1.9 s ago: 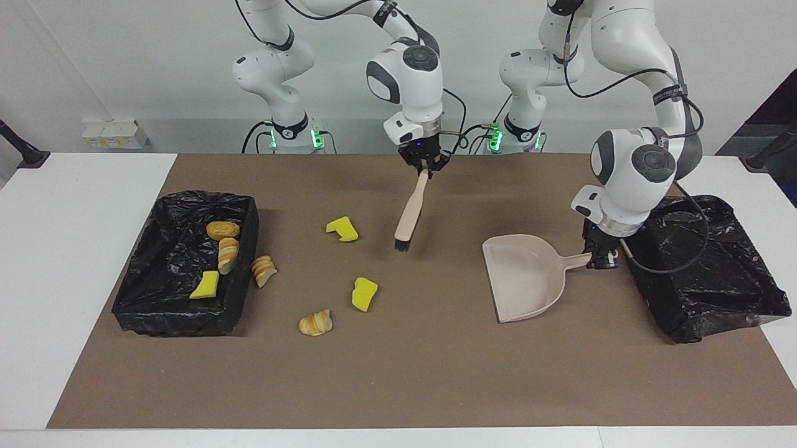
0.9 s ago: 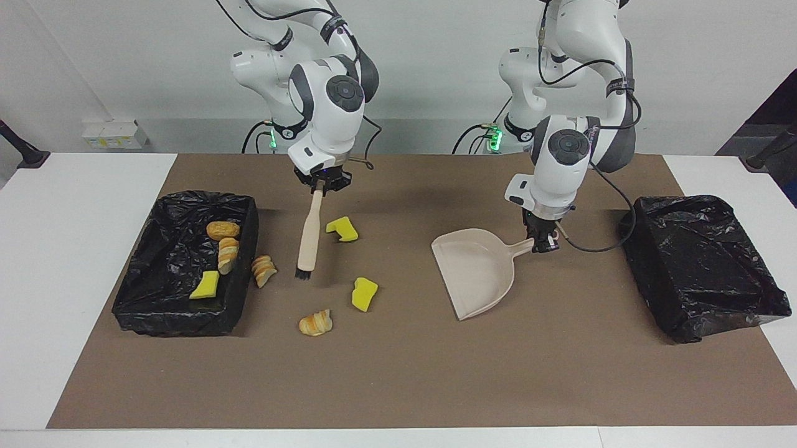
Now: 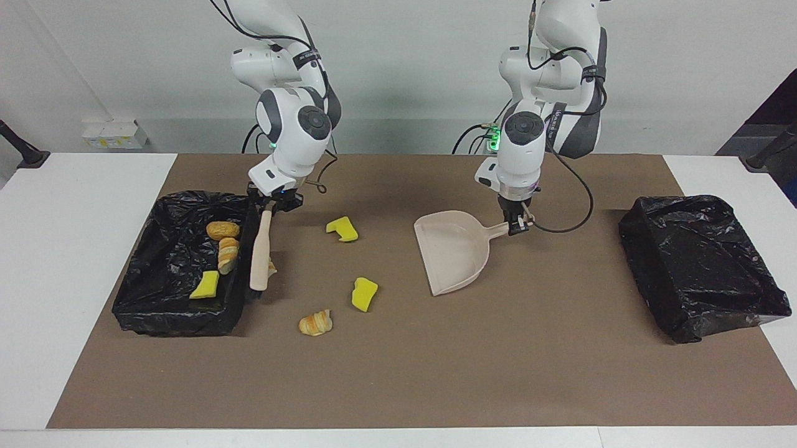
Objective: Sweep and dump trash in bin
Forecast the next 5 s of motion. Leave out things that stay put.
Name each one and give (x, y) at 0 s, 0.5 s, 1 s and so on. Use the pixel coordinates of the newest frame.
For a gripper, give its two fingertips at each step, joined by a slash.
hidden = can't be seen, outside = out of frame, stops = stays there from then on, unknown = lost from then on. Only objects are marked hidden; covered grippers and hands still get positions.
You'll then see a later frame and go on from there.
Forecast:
beige hand brush: (261, 249) (275, 250) (326, 238) (287, 246) (272, 257) (318, 252) (337, 245) (313, 266) (293, 304) (313, 314) (360, 290)
yellow sponge chunk: (364, 294) (364, 294) (364, 294) (364, 294) (364, 294) (364, 294) (367, 294) (369, 294) (369, 294) (372, 292) (394, 275)
bread piece with pale underside: (264, 270) (264, 270) (265, 276) (264, 276) (263, 275) (296, 265) (311, 262) stops
striped croissant piece: (316, 324) (316, 324) (316, 324) (316, 324) (316, 324) (316, 324) (316, 324) (316, 324) (316, 324) (333, 317) (374, 294)
robot's right gripper: (261, 213)/(271, 215) (274, 213)/(284, 215) (329, 200)/(337, 201) (296, 203)/(305, 206) (269, 222)/(278, 224) (307, 218)/(316, 219) (345, 204)/(355, 204) (307, 220)/(318, 220) (286, 264)/(297, 264) (296, 275)/(306, 274) (360, 247)/(370, 246)

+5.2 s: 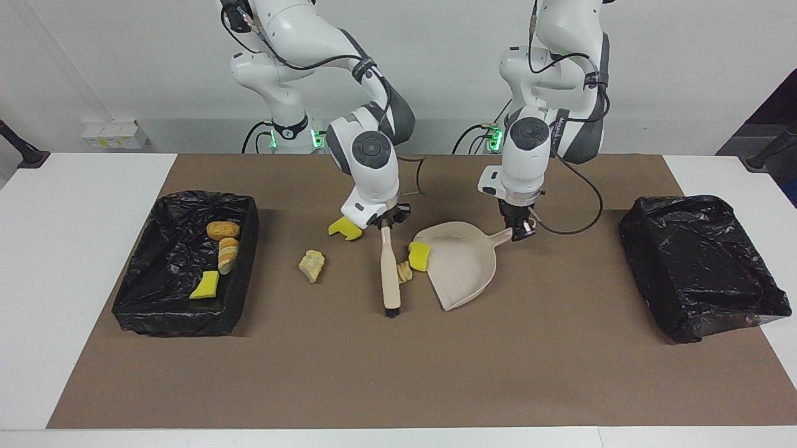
beige hand brush: (389, 268) (410, 246) (407, 235) (357, 239) (299, 245) (304, 240) (354, 229) (401, 222) (415, 223) (383, 220) (336, 218)
beige dustpan: (457, 263) (458, 262) (453, 257) (438, 247) (427, 240) (426, 239) (426, 240) (427, 240) (428, 243) (450, 254) (483, 258)
notched yellow-green sponge piece: (346, 228) (346, 228) (346, 228) (346, 228) (346, 228) (346, 228) (378, 222) (415, 216) (428, 219) (440, 229) (471, 232)
yellow sponge chunk: (420, 255) (443, 244) (450, 238) (437, 230) (427, 223) (425, 221) (431, 223) (440, 225) (452, 223) (464, 226) (495, 229)
bread piece with pale underside: (313, 265) (313, 265) (313, 265) (313, 265) (313, 265) (325, 262) (370, 254) (415, 247) (430, 256) (443, 263) (480, 270)
striped croissant piece: (401, 273) (425, 258) (429, 248) (416, 239) (406, 233) (403, 233) (412, 233) (423, 233) (436, 238) (452, 247) (486, 251)
robot's left gripper: (510, 231)/(516, 240) (510, 231)/(516, 240) (509, 232)/(514, 241) (488, 223)/(492, 232) (477, 212)/(481, 221) (476, 211)/(481, 220) (478, 212)/(482, 220) (478, 217)/(482, 225) (480, 220)/(484, 229) (501, 232)/(505, 241) (540, 236)/(545, 246)
robot's right gripper: (381, 227)/(391, 226) (412, 202)/(421, 200) (395, 192)/(405, 191) (357, 196)/(367, 196) (288, 207)/(297, 207) (302, 204)/(310, 203) (349, 188)/(358, 187) (398, 187)/(406, 187) (413, 187)/(421, 186) (393, 181)/(403, 180) (333, 180)/(342, 179)

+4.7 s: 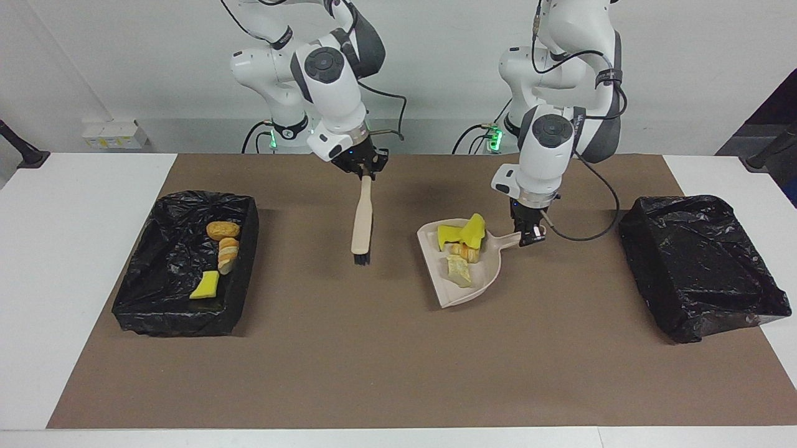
beige hand brush: (364, 218) (309, 218) (358, 198) (419, 189) (432, 197) stops
beige dustpan: (462, 259) (504, 258) (566, 249) (651, 222) (707, 217) (729, 235) (747, 243) (767, 225) (771, 215) (712, 235) (619, 257)
notched yellow-green sponge piece: (451, 234) (490, 230) (550, 223) (634, 198) (688, 192) (701, 210) (711, 222) (711, 220) (673, 231) (673, 231) hidden
yellow sponge chunk: (473, 230) (517, 228) (579, 222) (668, 199) (724, 192) (736, 208) (747, 236) (723, 266) (731, 274) stops
bread piece with pale underside: (458, 270) (502, 270) (558, 261) (641, 234) (695, 230) (709, 250) (709, 270) (710, 276) stops
striped croissant piece: (464, 251) (507, 250) (565, 244) (650, 219) (705, 213) (720, 230) (711, 248) (699, 250) stops
robot's left gripper: (518, 236)/(523, 245) (566, 235)/(572, 245) (637, 232)/(643, 243) (723, 212)/(728, 223) (792, 203)/outside outside outside outside outside outside (688, 217)/(698, 228)
robot's right gripper: (365, 179)/(374, 178) (307, 181)/(316, 180) (354, 163)/(363, 162) (414, 158)/(422, 157) (424, 167)/(432, 166) (418, 169)/(440, 167) (362, 175)/(397, 176) (268, 169)/(310, 172) (231, 166)/(276, 170) (245, 159)/(289, 162) (245, 159)/(290, 162)

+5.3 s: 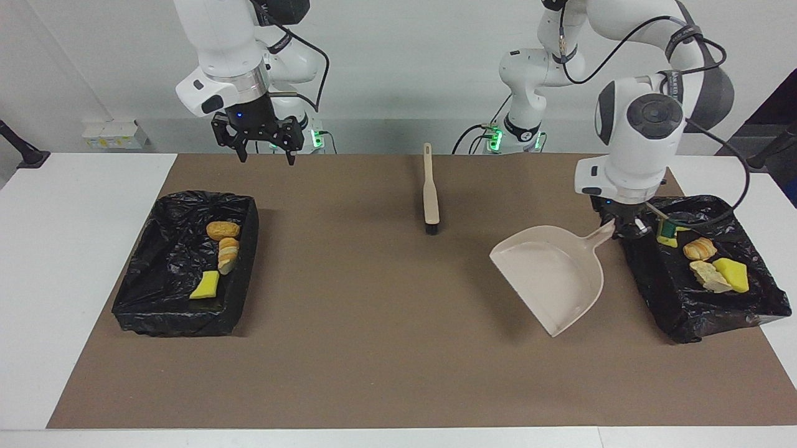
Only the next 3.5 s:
beige dustpan: (554, 275) (472, 287) (441, 291) (430, 288) (422, 286) stops
robot's left gripper: (606, 226)/(617, 235) (494, 227)/(506, 232) (441, 233)/(453, 235) (418, 234)/(430, 235) (441, 238)/(477, 237) (528, 246)/(567, 248) (587, 204)/(629, 209) (587, 181)/(629, 187)
robot's right gripper: (246, 159)/(290, 162) (223, 161)/(269, 164) (201, 170)/(248, 174) (197, 170)/(245, 173) (197, 168)/(245, 172) (199, 168)/(247, 171) (202, 162)/(249, 166) (209, 158)/(255, 162)

